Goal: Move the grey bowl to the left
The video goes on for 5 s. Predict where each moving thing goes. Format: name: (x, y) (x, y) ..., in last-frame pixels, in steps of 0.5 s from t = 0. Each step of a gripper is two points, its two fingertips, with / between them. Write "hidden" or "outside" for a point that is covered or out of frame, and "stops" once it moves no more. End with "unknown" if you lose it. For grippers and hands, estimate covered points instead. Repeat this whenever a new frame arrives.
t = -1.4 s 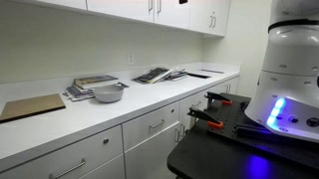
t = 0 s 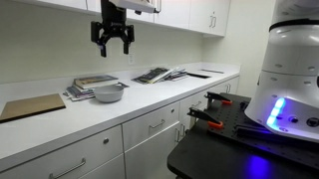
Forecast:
grey bowl: (109, 93) (109, 93) (109, 93) (109, 93) (109, 93) (109, 93) (113, 93) (110, 94) (104, 95) (93, 105) (87, 108)
gripper: (125, 53)/(104, 55) (114, 63)/(95, 69) (114, 63)/(95, 69) (111, 75)/(93, 80) (107, 85)/(91, 91) (107, 92)/(96, 97) (104, 98)/(101, 99) (97, 98)/(96, 99) (90, 101)/(88, 101) (76, 111)/(75, 112) (71, 113)/(68, 115)

